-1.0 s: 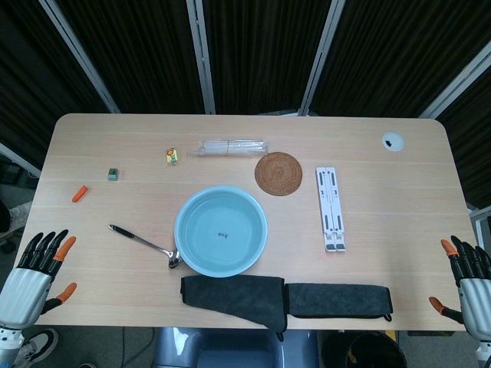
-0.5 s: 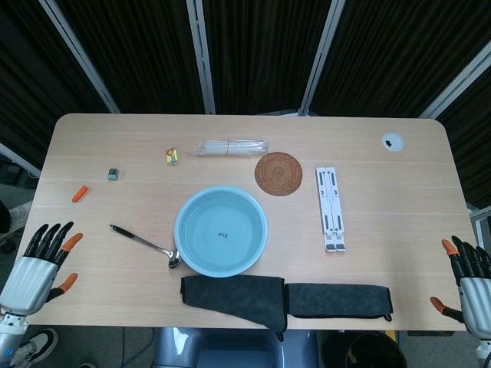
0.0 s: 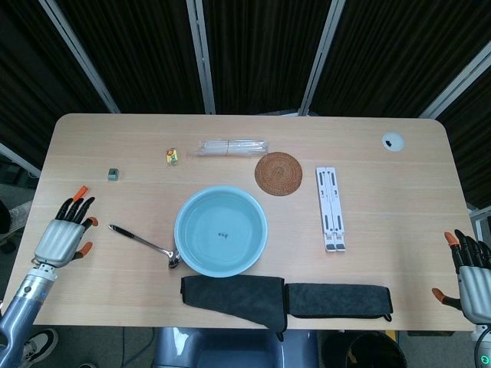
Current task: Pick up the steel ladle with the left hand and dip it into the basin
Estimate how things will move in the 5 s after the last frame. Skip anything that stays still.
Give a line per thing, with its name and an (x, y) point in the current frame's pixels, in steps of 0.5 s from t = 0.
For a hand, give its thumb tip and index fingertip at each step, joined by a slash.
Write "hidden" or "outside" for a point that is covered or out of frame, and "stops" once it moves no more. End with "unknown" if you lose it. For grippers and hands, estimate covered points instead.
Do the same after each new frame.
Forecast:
steel ladle with black handle: (148, 245) (148, 245) (148, 245) (148, 245) (148, 245) (147, 246) (145, 249) (140, 257) (137, 263) (147, 274) (155, 257)
left robot hand: (91, 244)/(96, 224) (113, 238)/(117, 226) (126, 241)/(130, 230) (134, 242)/(139, 232) (140, 245)/(143, 237) (138, 245)/(139, 240) (132, 248)/(134, 242) (125, 255)/(127, 250) (123, 262)/(124, 256) (133, 271)/(135, 265) (139, 255)/(141, 249)
right robot hand: (434, 290)/(447, 234) (443, 288)/(457, 232) (447, 287)/(463, 232) (449, 287)/(466, 232) (452, 287)/(471, 231) (451, 287)/(470, 231) (449, 287)/(467, 231) (447, 289)/(465, 233) (446, 290)/(463, 234) stops

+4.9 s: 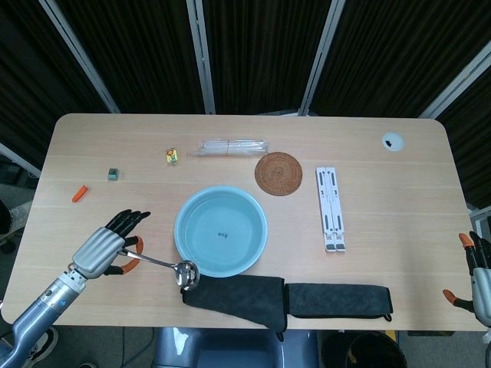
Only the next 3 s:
steel ladle with black handle: (153, 261) (161, 239) (170, 224) (194, 223) (206, 227) (213, 236) (206, 237)
left robot hand: (138, 259)/(140, 253) (145, 238)/(147, 232) (155, 224)/(156, 218) (179, 223)/(180, 217) (192, 225)/(193, 220) (196, 234)/(198, 228) (189, 236)/(191, 230)
right robot hand: (444, 291)/(460, 235) (444, 291)/(460, 235) (447, 291)/(463, 234) (455, 289)/(476, 233) (461, 290)/(484, 232) stops

